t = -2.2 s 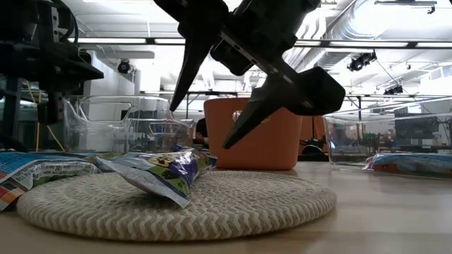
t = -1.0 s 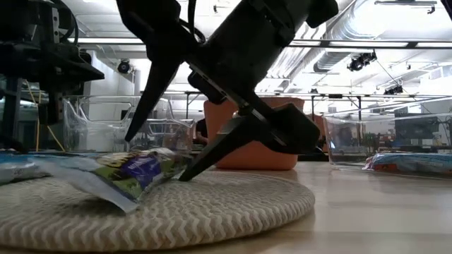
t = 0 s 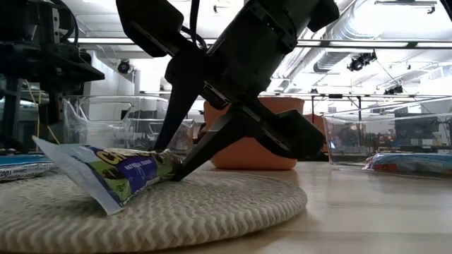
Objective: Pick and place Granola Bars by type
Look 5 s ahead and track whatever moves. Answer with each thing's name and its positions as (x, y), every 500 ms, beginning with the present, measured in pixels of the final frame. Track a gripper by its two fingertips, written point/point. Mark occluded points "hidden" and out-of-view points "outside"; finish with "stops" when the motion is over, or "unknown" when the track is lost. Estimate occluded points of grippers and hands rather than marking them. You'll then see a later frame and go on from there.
purple and green granola bar: (111, 172) (97, 140) (92, 76) (113, 56) (134, 35) (153, 35) (160, 60) (155, 91) (154, 111) (151, 129) (147, 148)
round woven placemat: (129, 208) (122, 209) stops
robot's right gripper: (150, 169)/(168, 182) (141, 160)/(155, 171) (129, 71)/(139, 83) outside outside (160, 16)/(164, 21) (165, 39)/(169, 43) (154, 75)/(158, 79) (153, 89)/(157, 93) (152, 88)/(156, 93) (145, 79)/(155, 94)

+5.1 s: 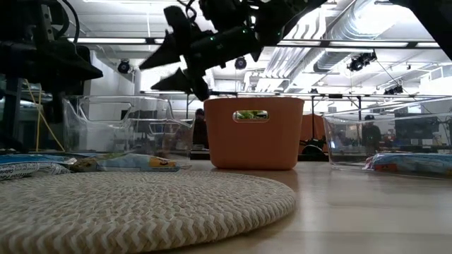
robot's left gripper: (98, 76)/(98, 76) (106, 43)/(106, 43) outside outside outside outside outside outside (72, 7)/(72, 7) (48, 30)/(48, 30) (44, 29)/(44, 29)
robot's right gripper: (140, 67)/(150, 85) outside/(161, 9) outside outside outside outside outside outside (359, 8)/(359, 8) (349, 49)/(349, 49) (342, 63)/(342, 63)

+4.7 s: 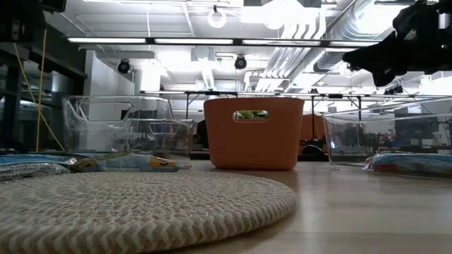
robot's left gripper: (43, 29)/(43, 29) (44, 24)/(44, 24) (41, 10)/(41, 10) outside outside outside outside outside outside outside (29, 3)/outside

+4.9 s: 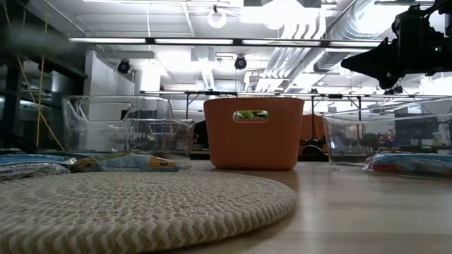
pale wrapped granola bar: (37, 42) hidden hidden hidden hidden hidden hidden (145, 29) (138, 84) (131, 118) (135, 116)
robot's left gripper: outside outside outside outside outside outside outside (144, 39)/(144, 36) (115, 97)/(117, 93) (118, 122)/(117, 120) (128, 122)/(125, 122)

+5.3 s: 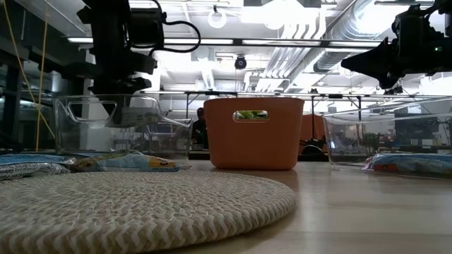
pale wrapped granola bar: (133, 118) (126, 147) (125, 148) (124, 150) (123, 151) (123, 151) (123, 151) (126, 151) (139, 152) (147, 152) (149, 152)
clear plastic bin: (113, 130) (113, 130) (113, 130) (113, 130) (113, 130) (113, 130) (113, 130) (117, 131) (133, 134) (139, 135) (140, 135)
clear plastic bin: (157, 141) (157, 141) (157, 141) (157, 141) (157, 141) (157, 141) (157, 141) (159, 141) (165, 142) (170, 142) (171, 142)
robot's left gripper: (123, 123)/(120, 123) (122, 122)/(110, 122) (147, 44)/(139, 27) (91, 1)/outside (64, 62)/(39, 48) (95, 127)/(79, 126) (117, 126)/(113, 129) (101, 148)/(98, 151) (118, 151)/(117, 153) (102, 159)/(99, 161) (114, 145)/(111, 147)

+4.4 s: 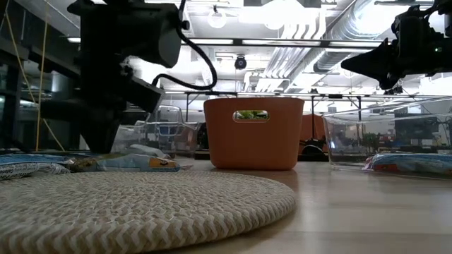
clear plastic bin: (139, 135) (140, 135) (141, 135) (141, 135) (141, 135) (141, 135) (145, 136) (149, 137) stops
robot's left gripper: (104, 159)/(102, 161) (109, 150)/(106, 151) (102, 117)/(97, 117) (58, 101)/(47, 96) (15, 82)/(2, 73) (81, 127)/(45, 105) (111, 150)/(86, 134) (124, 159)/(103, 150) (97, 159)/(71, 147) (110, 139)/(79, 136) (115, 152)/(84, 154)

